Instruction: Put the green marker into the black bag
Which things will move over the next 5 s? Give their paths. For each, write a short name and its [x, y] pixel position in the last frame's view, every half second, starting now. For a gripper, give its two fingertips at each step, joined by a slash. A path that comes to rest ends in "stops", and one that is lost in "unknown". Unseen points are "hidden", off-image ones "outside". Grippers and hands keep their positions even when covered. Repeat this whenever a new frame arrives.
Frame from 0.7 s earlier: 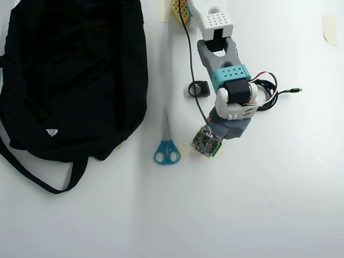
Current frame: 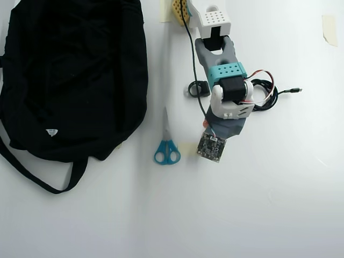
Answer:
green-capped marker: hidden hidden hidden hidden [165, 88] [121, 65] [77, 42] [78, 53] stops
gripper: [225, 140]/[223, 142] [228, 140]/[225, 142] [227, 126]/[224, 128] [214, 115]/[211, 117] [164, 105]/[160, 106] [99, 67]/[95, 66] [69, 50]/[66, 48] [69, 53]/[55, 45] [149, 111]/[149, 111] [208, 98]/[208, 98] [209, 86]/[209, 86]

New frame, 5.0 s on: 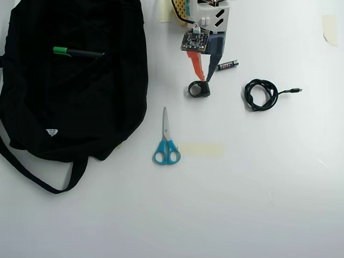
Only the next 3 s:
gripper: [209, 86]/[209, 86] [206, 82]/[206, 82] [206, 74]/[206, 74] [201, 68]/[201, 68] [199, 65]/[199, 65] stops

